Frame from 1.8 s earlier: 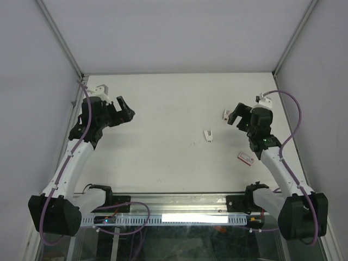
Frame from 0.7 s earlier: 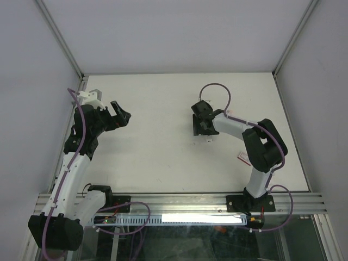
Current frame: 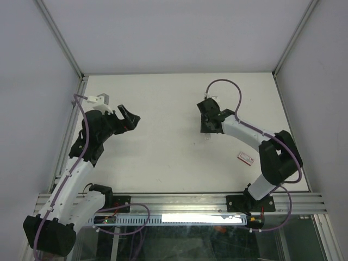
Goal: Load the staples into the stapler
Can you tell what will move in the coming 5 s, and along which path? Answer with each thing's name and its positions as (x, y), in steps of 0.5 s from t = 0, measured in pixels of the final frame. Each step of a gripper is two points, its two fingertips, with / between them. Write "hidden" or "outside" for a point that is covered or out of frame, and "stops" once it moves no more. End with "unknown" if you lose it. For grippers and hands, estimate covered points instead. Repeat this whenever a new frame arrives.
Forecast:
white mini stapler: (208, 134) (198, 132) (194, 130) (190, 130) (189, 132) (189, 132) (186, 137) (183, 139) stops
robot's left gripper: (124, 121)/(139, 117) (174, 138)/(185, 138) (191, 139)/(200, 137) (191, 133)/(196, 132) (192, 134)/(196, 134) (187, 136)/(191, 138) (184, 140)/(187, 144) (180, 140)/(183, 145) stops
robot's right gripper: (205, 129)/(209, 130) (194, 128)/(197, 129) (189, 125)/(193, 126) (188, 125)/(191, 127) (187, 125)/(195, 128) (193, 120)/(203, 124) (192, 129)/(200, 132) (189, 134)/(193, 136) (187, 136)/(189, 137) stops

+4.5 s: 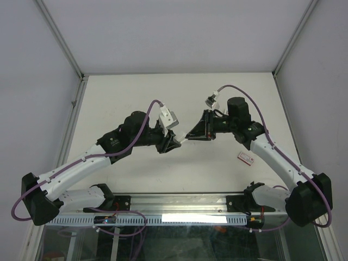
white mini stapler: (181, 138) (181, 138) (182, 136) (184, 132) (186, 131) (188, 130) (187, 130) (187, 130) (185, 130) (183, 129) (182, 129)
robot's left gripper: (179, 139)/(181, 144) (179, 140)/(181, 144) (172, 128)/(184, 144) (164, 126)/(181, 126) (170, 128)/(187, 125) (173, 130)/(189, 127) (172, 131)/(188, 129) (170, 131)/(186, 129) (167, 131)/(183, 129) (163, 132)/(179, 129) (152, 136)/(169, 132)
robot's right gripper: (186, 137)/(187, 138) (186, 137)/(186, 137) (187, 134)/(187, 134) (190, 131)/(190, 131) (189, 131)/(189, 131) (189, 131)/(189, 131) (190, 131)/(190, 131) (190, 131)/(190, 131) (189, 130)/(189, 130) (191, 130)/(191, 130) (194, 126)/(194, 126)

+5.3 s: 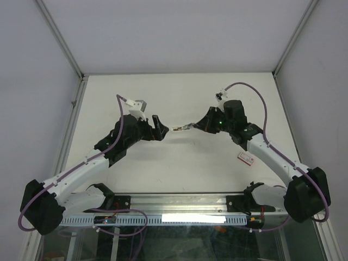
white mini stapler: (183, 128) (182, 135) (178, 126) (174, 119) (172, 117) (175, 117) stops
pink mini stapler: hidden hidden hidden (227, 115) (227, 115) hidden hidden (227, 115) (227, 115) (224, 116) (202, 123)
robot's left gripper: (152, 127)/(168, 128) (171, 131)/(182, 142) (153, 122)/(168, 125) (130, 110)/(147, 109) (127, 111)/(144, 111) (125, 111)/(143, 110) (120, 111)/(138, 109) (114, 111)/(133, 108) (114, 112)/(133, 109) (114, 112)/(133, 109) (126, 113)/(142, 110)
robot's right gripper: (195, 126)/(195, 126) (190, 132)/(190, 132) (189, 129)/(189, 129) (184, 120)/(184, 120) (183, 118)/(183, 118) (187, 117)/(192, 121) (212, 103)/(221, 110) (224, 103)/(237, 109) (222, 111)/(234, 114) (225, 113)/(230, 115) (211, 113)/(216, 113)

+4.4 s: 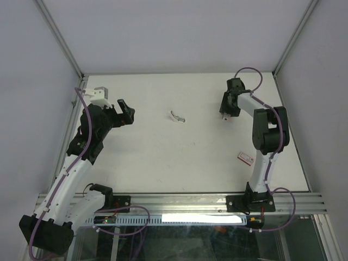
pink mini stapler: (227, 115) (205, 122) (182, 129) (180, 129) (178, 130) (177, 130) (179, 137) (178, 141) (179, 143) (182, 136) (182, 133)
robot's left gripper: (114, 112)/(133, 109) (120, 112)/(137, 110) (154, 121)/(167, 120) (165, 126)/(172, 125) (171, 129)/(176, 128) (173, 129)/(176, 129) (175, 133)/(177, 135) (176, 137)/(177, 139) (175, 138)/(176, 140) (174, 135)/(174, 138) (171, 138)/(173, 143)
robot's right gripper: (224, 113)/(231, 115) (219, 113)/(223, 113) (181, 129)/(185, 126) (172, 132)/(175, 129) (172, 131)/(175, 128) (173, 133)/(183, 124) (179, 132)/(184, 123) (177, 138)/(178, 133) (178, 136)/(178, 135) (184, 127)/(185, 125) (189, 124)/(189, 122)

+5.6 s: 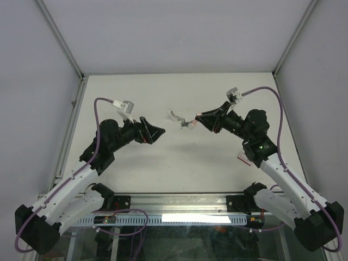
pink mini stapler: (190, 123) (178, 124) (177, 127) (178, 129) (179, 131) (180, 133) (183, 135) (189, 136) stops
robot's left gripper: (151, 126)/(164, 129) (122, 109)/(138, 106) (117, 110)/(134, 107) (117, 110)/(134, 108) (117, 111)/(134, 108) (117, 111)/(134, 108) (117, 111)/(134, 109) (116, 111)/(134, 109) (122, 114)/(138, 112) (125, 107)/(141, 106) (123, 109)/(140, 107)
robot's right gripper: (197, 115)/(199, 114) (182, 118)/(185, 116) (177, 120)/(180, 119) (179, 123)/(181, 122) (180, 124)/(182, 123) (182, 129)/(184, 128) (183, 128)/(185, 127) (184, 132)/(192, 128) (199, 121)/(211, 121) (236, 131)/(250, 142) (235, 144)/(248, 156)

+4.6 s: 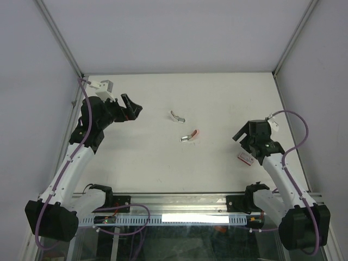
red and white staple box: (246, 159) (246, 159) (241, 157) (225, 157) (207, 158) (192, 160) hidden hidden hidden (193, 154) (193, 154)
robot's left gripper: (125, 108)/(141, 107) (123, 109)/(140, 107) (123, 109)/(140, 108) (123, 110)/(140, 108) (123, 110)/(139, 108) (123, 110)/(139, 108) (123, 110)/(140, 109) (123, 111)/(140, 109) (142, 116)/(157, 121) (179, 141)/(188, 153) (185, 151)/(191, 162)
robot's right gripper: (237, 137)/(250, 149) (235, 145)/(247, 157) (230, 147)/(241, 155) (212, 150)/(222, 155) (191, 154)/(202, 155) (172, 168)/(183, 163) (173, 173)/(185, 168) (181, 171)/(193, 168) (189, 157)/(201, 156) (200, 143)/(213, 145) (201, 147)/(209, 150)

